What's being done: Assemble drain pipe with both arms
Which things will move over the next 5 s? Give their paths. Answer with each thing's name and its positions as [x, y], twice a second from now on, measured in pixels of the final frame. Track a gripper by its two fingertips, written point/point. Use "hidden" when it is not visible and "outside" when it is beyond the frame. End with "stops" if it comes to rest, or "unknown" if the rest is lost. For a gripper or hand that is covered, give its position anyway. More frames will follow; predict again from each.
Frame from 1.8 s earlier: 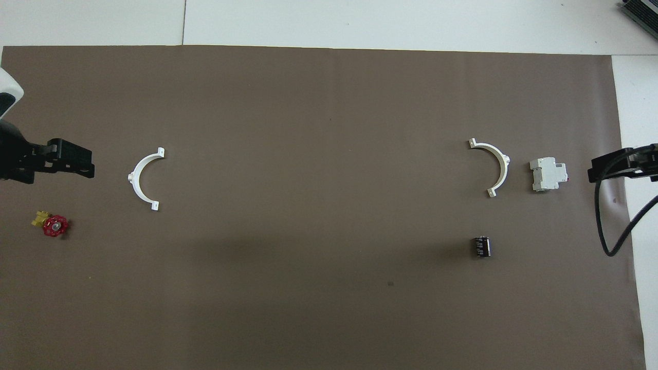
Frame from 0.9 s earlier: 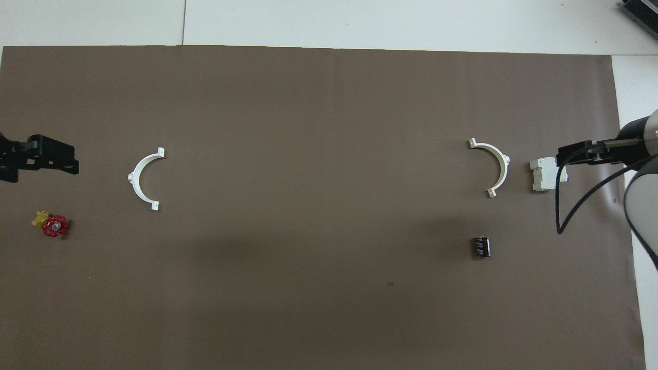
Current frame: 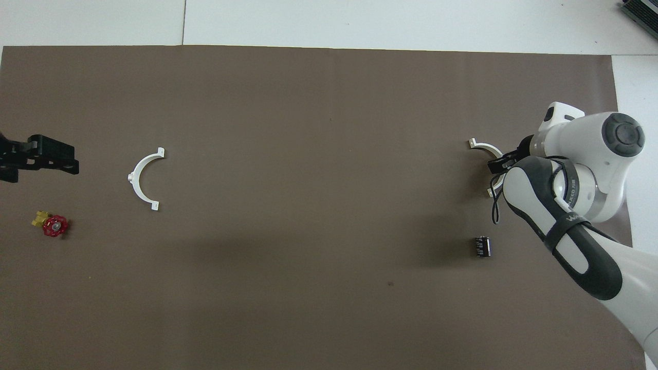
white half-ring pipe clamp: [490, 168] [485, 171] [436, 171] [387, 172] [336, 181] [325, 188] stops
robot's left gripper: [70, 166]/[12, 175] [70, 166]/[12, 175] [70, 166]/[12, 175] [70, 166]/[12, 175] [70, 166]/[12, 175] [70, 166]/[12, 175] [70, 166]/[12, 175] [70, 166]/[12, 175] [72, 167]/[14, 175] [107, 164]/[60, 172] [126, 173]/[87, 184]
robot's right gripper: [519, 149]/[491, 162] [505, 158]/[499, 161] [464, 154]/[457, 155] [385, 171]/[377, 171] [348, 182]/[341, 182] [341, 187]/[333, 187] [381, 167]/[346, 165] [485, 161]/[443, 159] [574, 163]/[531, 162] [633, 170]/[582, 169] outside/[604, 168]

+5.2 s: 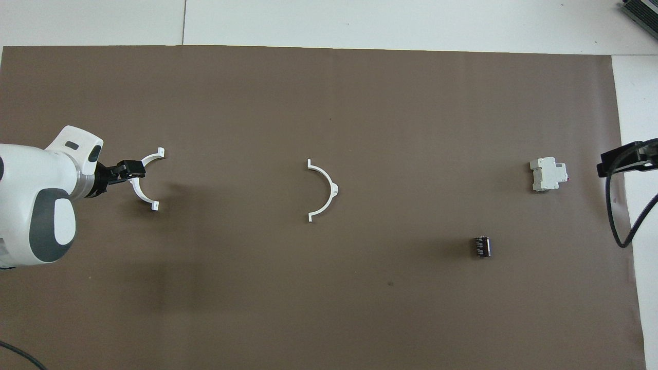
white half-ring pipe clamp: [146, 179] [146, 179] [146, 179] [146, 179] [211, 161] [264, 169] [285, 175] [288, 180] [291, 186] stops
robot's left gripper: [136, 171]/[100, 184] [144, 171]/[111, 185] [148, 172]/[116, 186] [140, 178]/[133, 181] [194, 165]/[188, 168] [267, 181]/[261, 185] [270, 182]/[265, 185] [279, 187]/[273, 190] [283, 192]/[277, 195] stops

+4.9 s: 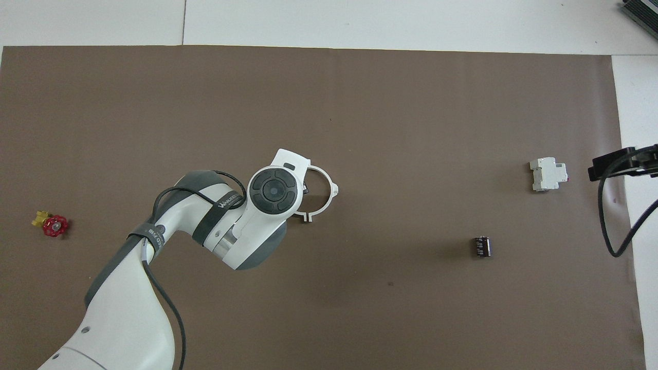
robot's left gripper: [282, 195]/[276, 198] [285, 196]/[278, 198] [286, 196]/[280, 199] [288, 197]/[279, 201] [299, 197]/[266, 210] [263, 186]/[224, 199] [127, 192]/[74, 197] [86, 196]/[33, 196] [105, 188]/[55, 188] [104, 188]/[55, 187] [82, 194]/[28, 193]

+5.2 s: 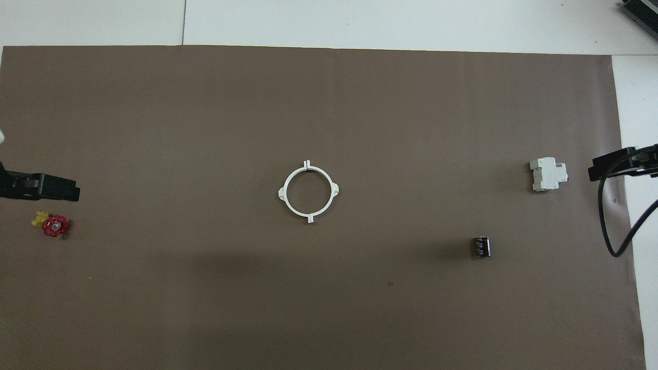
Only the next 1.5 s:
robot's left gripper: [67, 193]/[9, 191] [40, 182]/outside [55, 186]/outside [53, 186]/outside

